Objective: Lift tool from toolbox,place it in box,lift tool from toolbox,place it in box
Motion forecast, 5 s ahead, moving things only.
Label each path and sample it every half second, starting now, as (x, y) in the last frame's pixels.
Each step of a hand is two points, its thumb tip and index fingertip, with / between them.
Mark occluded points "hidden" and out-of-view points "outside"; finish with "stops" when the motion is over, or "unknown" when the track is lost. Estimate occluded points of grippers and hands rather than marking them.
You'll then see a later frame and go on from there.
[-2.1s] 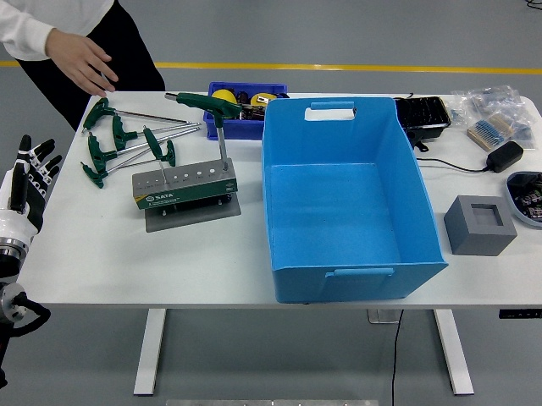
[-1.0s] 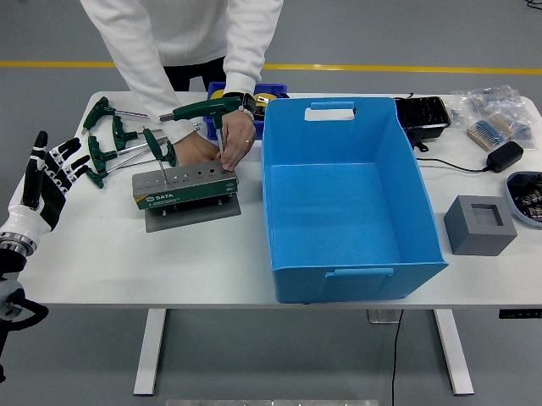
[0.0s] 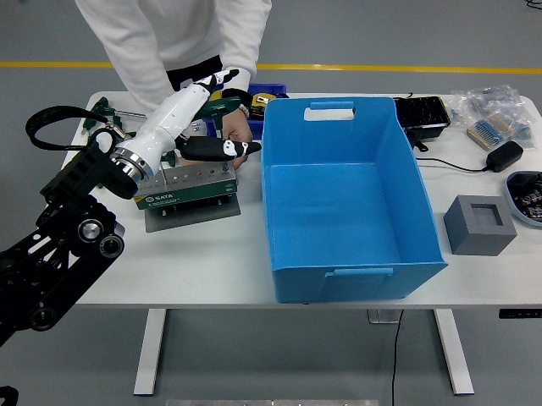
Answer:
white and black robot hand: (259, 146)/(237, 72) (249, 141)/(232, 70) (245, 137)/(221, 79) (245, 134)/(212, 95) (243, 129)/(206, 99) (246, 128)/(206, 101) (246, 124)/(205, 101) (241, 123)/(200, 103) (246, 122)/(206, 103) (247, 119)/(209, 100) (240, 117)/(209, 93)
human hand on the left: (217, 156)/(212, 170) (218, 156)/(212, 170) (219, 156)/(212, 170) (221, 157)/(212, 171) (221, 157)/(212, 172) (221, 157)/(212, 172) (221, 157)/(212, 172) (220, 156)/(212, 172) (224, 156)/(218, 170) stops
human hand on the right: (224, 157)/(232, 169) (225, 158)/(233, 172) (227, 159)/(234, 173) (228, 160)/(235, 174) (229, 161)/(235, 174) (229, 161)/(235, 174) (229, 161)/(236, 174) (229, 162)/(236, 175) (233, 155)/(245, 172) (261, 73)/(264, 83) (292, 70)/(300, 76)

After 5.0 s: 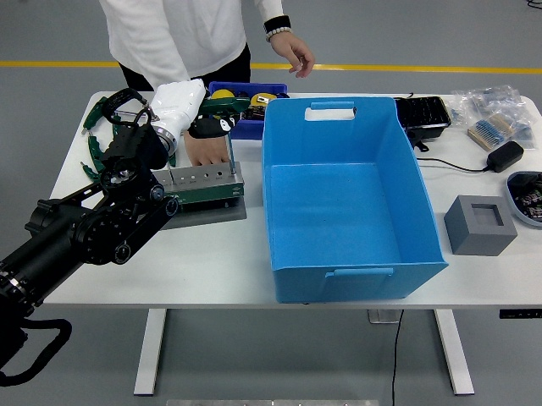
large green T-handle hex key: (220, 124) (225, 112) (232, 90) (256, 57) (319, 121) (346, 190) (337, 225) (272, 256) (272, 253) (274, 251) (274, 244)
small green T-handle hex key: (163, 156) (172, 152) (174, 151) (176, 149) hidden (170, 149) (164, 152) (163, 152) hidden (169, 153) hidden
white and black robot hand: (240, 117)/(209, 93) (236, 107)/(212, 78) (244, 86)/(217, 53) (272, 50)/(238, 16) (338, 116)/(309, 77) (363, 188)/(350, 152) (370, 209)/(370, 180) (371, 187)/(373, 159) (330, 151)/(329, 121) (243, 150)/(238, 116) (194, 184)/(196, 145)
human hand on the left: (228, 156)/(220, 169) (235, 152)/(232, 165) (237, 152)/(234, 165) (236, 153)/(234, 166) (227, 152)/(222, 165) (202, 150)/(197, 166) (197, 151)/(194, 166) (199, 152)/(196, 166) outside (205, 156)/(199, 167) (207, 156)/(202, 167)
human hand on the right: (292, 70)/(300, 76) (313, 84)/(325, 89) (326, 91)/(338, 93) (333, 89)/(347, 87) (324, 92)/(342, 91) (318, 96)/(340, 92) (318, 97)/(340, 92) (329, 91)/(346, 91) (364, 103)/(364, 124) (327, 248)/(340, 266) (324, 243)/(331, 255)

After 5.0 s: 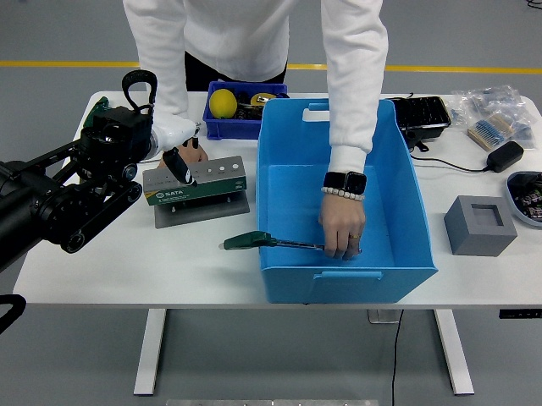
large green T-handle hex key: (274, 244) (322, 196) (337, 228) (335, 233) stops
small green T-handle hex key: hidden (171, 155) (170, 155) (167, 155) (163, 157) (160, 159) (154, 158) (154, 151) (167, 140) (183, 123) (218, 104)
grey and green tool rack: (196, 191) (196, 191) (196, 191) (195, 192) (191, 191) (185, 191) (180, 190) (181, 189) (191, 189) (198, 190) (202, 190)
white and black robot hand: (194, 184)/(196, 145) (185, 186)/(182, 157) (180, 186)/(175, 159) (178, 188)/(170, 161) (175, 188)/(165, 162) (172, 186)/(162, 162) (167, 182)/(156, 158) (165, 170)/(158, 147) (183, 151)/(172, 130) (207, 131)/(192, 107) (242, 115)/(223, 90)
human hand on the left: (207, 156)/(202, 167) (207, 156)/(202, 167) (207, 156)/(202, 167) (205, 156)/(200, 167) (157, 125)/(151, 134) (78, 74)/(72, 80) outside outside outside outside outside
human hand on the right: (324, 243)/(331, 255) (341, 168)/(350, 178) (340, 176)/(348, 188) (340, 172)/(349, 186) (316, 118)/(324, 131) (276, 32)/(283, 40) (166, 40)/(174, 44) (97, 51)/(105, 55) outside outside outside

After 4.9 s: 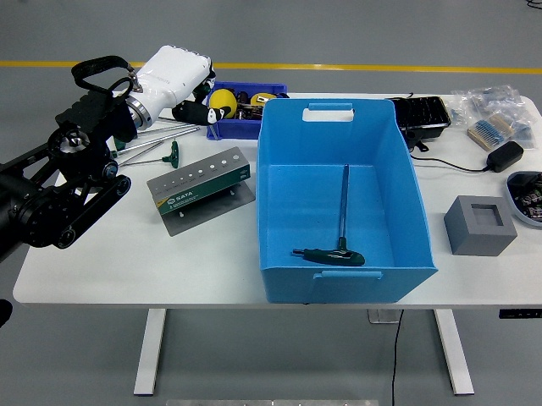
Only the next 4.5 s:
small green T-handle hex key: (206, 98) (268, 126) (307, 215) (337, 257) (343, 263) stops
white and black robot hand: (229, 110)/(210, 85) (294, 136)/(276, 107) (316, 217)/(317, 192) (323, 195)/(326, 164) (209, 161)/(218, 132) (115, 159)/(130, 150) (91, 156)/(110, 158) (92, 144)/(112, 146) (90, 139)/(111, 140) (92, 140)/(114, 141)

